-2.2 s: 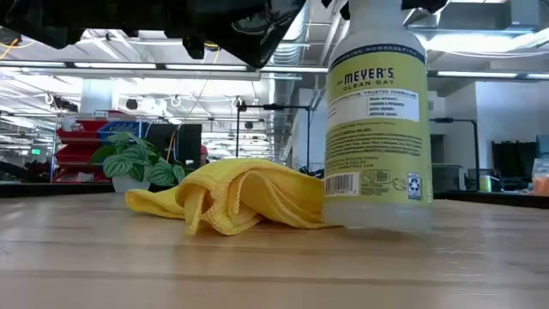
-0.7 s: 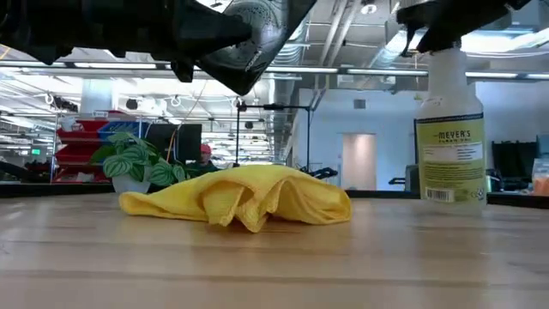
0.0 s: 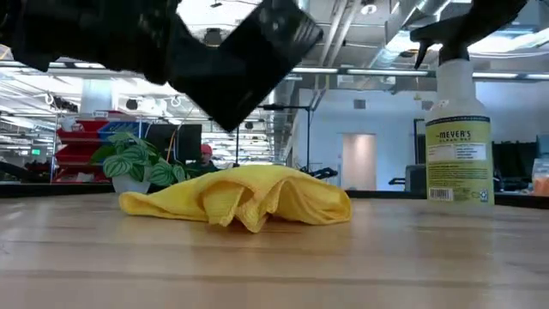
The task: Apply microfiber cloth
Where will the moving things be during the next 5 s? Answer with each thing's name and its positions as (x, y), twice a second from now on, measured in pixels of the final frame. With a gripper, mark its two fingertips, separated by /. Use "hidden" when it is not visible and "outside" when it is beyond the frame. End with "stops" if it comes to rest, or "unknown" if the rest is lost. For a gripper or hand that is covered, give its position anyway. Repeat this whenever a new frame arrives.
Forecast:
yellow microfiber cloth: (243, 197) (249, 197) (253, 197) (256, 198) (257, 199) (257, 200) (257, 201) (257, 202) (339, 124) (308, 95) (278, 65)
black smartphone: (247, 62) (256, 128) (262, 158) (263, 133) (257, 122) (227, 136) (214, 146) (214, 148) (210, 151) (221, 121) (232, 91)
left gripper: (246, 65)/(241, 62) (247, 127)/(242, 123) (246, 155)/(242, 150) (243, 132)/(239, 127) (239, 121)/(235, 117) (222, 138)/(218, 134) (209, 150)/(204, 146) (209, 149)/(205, 146) (202, 150)/(198, 146) (216, 123)/(211, 121) (230, 95)/(225, 96)
right gripper: (441, 53)/(453, 46) (443, 37)/(457, 30) (451, 22)/(465, 22) (467, 8)/(477, 24) (496, 0)/(502, 29) outside (216, 180)/(243, 176) (225, 182)/(240, 184) (352, 73)/(369, 73) (307, 61)/(322, 60) (262, 49)/(276, 46)

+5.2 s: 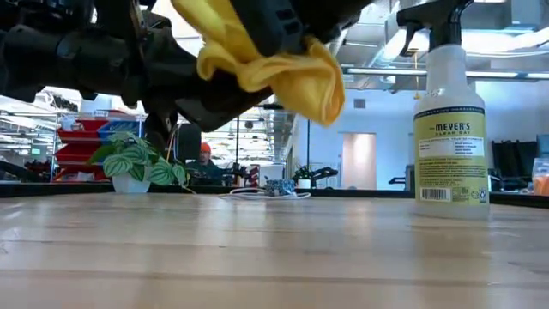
yellow microfiber cloth: (266, 53) (256, 53) (302, 58) (304, 51) (293, 47) (264, 45) (263, 58) (287, 71) (316, 78) (318, 70) (280, 42)
black smartphone: (237, 79) (234, 84) (238, 79) (237, 85) (237, 83) (241, 69) (237, 82) (238, 94) (246, 94) (251, 75) (252, 27)
left gripper: (235, 84)/(230, 86) (232, 89)/(226, 91) (235, 82)/(230, 84) (230, 84)/(226, 86) (230, 81)/(225, 83) (236, 71)/(231, 73) (232, 83)/(227, 83) (232, 94)/(227, 92) (240, 94)/(235, 92) (244, 76)/(239, 76) (244, 30)/(239, 33)
right gripper: (244, 45)/(257, 41) (236, 46)/(249, 43) (287, 52)/(300, 48) (287, 43)/(300, 41) (274, 35)/(287, 33) (241, 27)/(254, 27) (240, 35)/(253, 36) (263, 44)/(276, 46) (287, 45)/(301, 47) (290, 36)/(303, 38) (259, 12)/(272, 14)

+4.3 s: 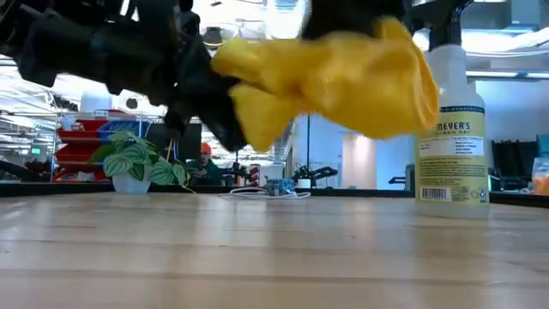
yellow microfiber cloth: (333, 82) (295, 53) (293, 29) (297, 27) (284, 38) (331, 26) (339, 38) (332, 91) (326, 144) (318, 183) (309, 199)
black smartphone: (250, 94) (252, 46) (255, 15) (257, 12) (255, 15) (255, 24) (249, 27) (236, 19) (223, 10) (214, 5) hidden
left gripper: (244, 94)/(239, 93) (244, 48)/(239, 50) (246, 19)/(240, 24) (246, 17)/(241, 21) (245, 19)/(240, 24) (245, 26)/(240, 30) (240, 27)/(235, 30) (228, 16)/(223, 19) (217, 6)/(211, 8) (210, 0)/(204, 2) outside
right gripper: (302, 46)/(316, 48) (271, 22)/(285, 23) (273, 4)/(285, 5) (277, 3)/(289, 3) (264, 4)/(277, 6) (310, 0)/(323, 1) (316, 4)/(329, 3) (302, 14)/(315, 10) (288, 25)/(302, 18) (280, 31)/(293, 22) outside

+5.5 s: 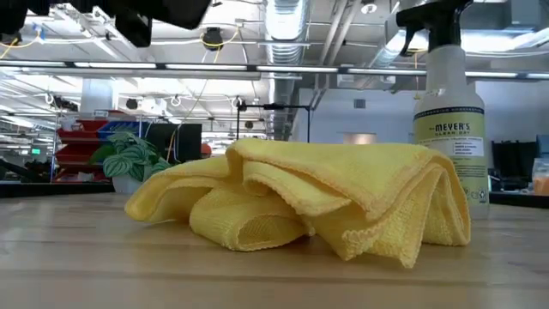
yellow microfiber cloth: (309, 199) (309, 199) (309, 199) (308, 199) (306, 198) (277, 116) (240, 39) (236, 54) (248, 65) (246, 67) (244, 69)
black smartphone: (178, 2) (212, 18) (216, 40) (210, 56) (207, 77) (200, 90) (198, 79) (208, 58) (214, 59) (212, 58) (210, 56)
left gripper: (184, 0)/(178, 0) (217, 3)/(211, 9) (224, 11)/(218, 16) (220, 19)/(214, 24) (217, 52)/(211, 54) (209, 72)/(203, 73) (206, 63)/(201, 65) (214, 40)/(209, 43) (218, 40)/(213, 44) (216, 38)/(211, 42) (214, 36)/(209, 39)
right gripper: outside (238, 0)/(244, 1) (231, 1)/(236, 6) (228, 27)/(234, 33) (220, 146)/(231, 144) (214, 97)/(226, 95) (196, 15)/(209, 17) (190, 49)/(202, 50) (210, 65)/(222, 65) (202, 65)/(214, 65) (195, 65)/(207, 65)

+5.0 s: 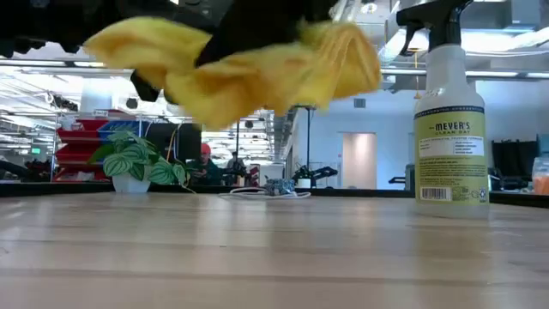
yellow microfiber cloth: (244, 69) (246, 75) (264, 67) (307, 38) (306, 20) (276, 10) (264, 9) (280, 9) (318, 17) (287, 27) (276, 14)
right gripper: (195, 65)/(207, 65) (201, 65)/(213, 66) (223, 51)/(235, 52) (269, 14)/(282, 16) (268, 0)/(281, 1) (236, 0)/(249, 0) (225, 0)/(238, 0) (242, 0)/(255, 0) (279, 0)/(292, 0) (253, 0)/(266, 0) (244, 0)/(256, 0)

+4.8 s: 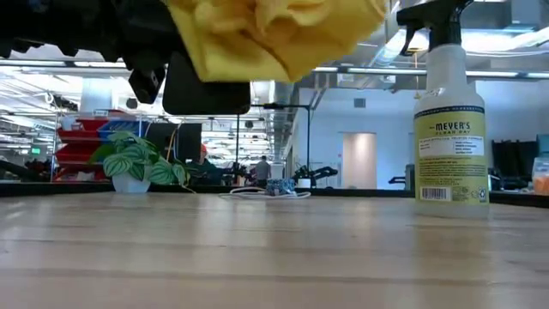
yellow microfiber cloth: (273, 21) (281, 3) (261, 29) (249, 45) (365, 120) (330, 120) (348, 205) (352, 221) stops
black smartphone: (209, 54) (209, 52) (213, 50) (216, 48) (213, 29) (190, 3) (130, 25) (143, 42) (148, 41) (158, 43) (190, 79)
left gripper: (218, 38)/(213, 42) (219, 36)/(214, 40) (220, 33)/(215, 37) (223, 31)/(218, 35) (217, 15)/(212, 21) (196, 2)/(190, 5) (143, 11)/(153, 18) (160, 25)/(173, 33) (159, 24)/(179, 36) (141, 21)/(185, 36) (137, 56)/(172, 45)
right gripper: (240, 0)/(253, 0) (249, 0)/(262, 0) (230, 4)/(243, 5) (219, 7)/(232, 9) (311, 108)/(323, 106) (287, 55)/(302, 58) (250, 15)/(261, 10) (205, 19)/(201, 0) (198, 19)/(188, 0) (207, 23)/(196, 7) (250, 60)/(242, 36)

